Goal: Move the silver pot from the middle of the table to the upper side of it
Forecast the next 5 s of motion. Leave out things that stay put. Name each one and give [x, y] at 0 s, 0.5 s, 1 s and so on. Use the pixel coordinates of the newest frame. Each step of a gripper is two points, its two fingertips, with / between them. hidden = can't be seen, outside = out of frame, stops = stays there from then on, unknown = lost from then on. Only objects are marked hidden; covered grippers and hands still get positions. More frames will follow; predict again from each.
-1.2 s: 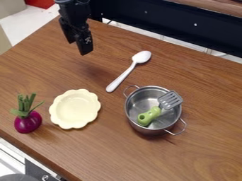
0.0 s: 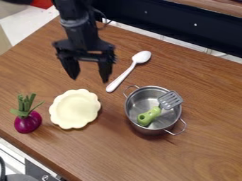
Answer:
silver pot: [154, 110] [154, 110] [154, 110] [154, 110] [154, 110] [154, 110] [153, 110] [150, 110] [146, 101] [128, 76] [104, 50]
green-handled grey spatula: [160, 108] [160, 108] [160, 108] [160, 108] [160, 108] [162, 108] [162, 107] [160, 106] [155, 97] [137, 73] [113, 46]
black robot gripper: [74, 79]/[105, 82] [88, 103]/[122, 98] [101, 116]/[133, 106] [102, 118]/[134, 110] [103, 120]/[135, 112] [111, 124]/[137, 119] [120, 124]/[133, 121] [121, 121]/[129, 119] [116, 111]/[124, 108] [101, 87]/[108, 84] [80, 60]/[86, 58]

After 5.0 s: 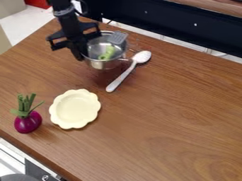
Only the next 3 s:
silver pot: [104, 50] [91, 50] [87, 58] [88, 63] stops
green-handled grey spatula: [113, 46] [99, 47] [96, 55] [97, 59] stops
black robot gripper: [80, 60]/[86, 58] [68, 61]/[75, 58] [65, 68]/[71, 66] [66, 75]/[74, 72] [62, 75]/[77, 70] [54, 68]/[81, 61] [58, 59]/[86, 54]

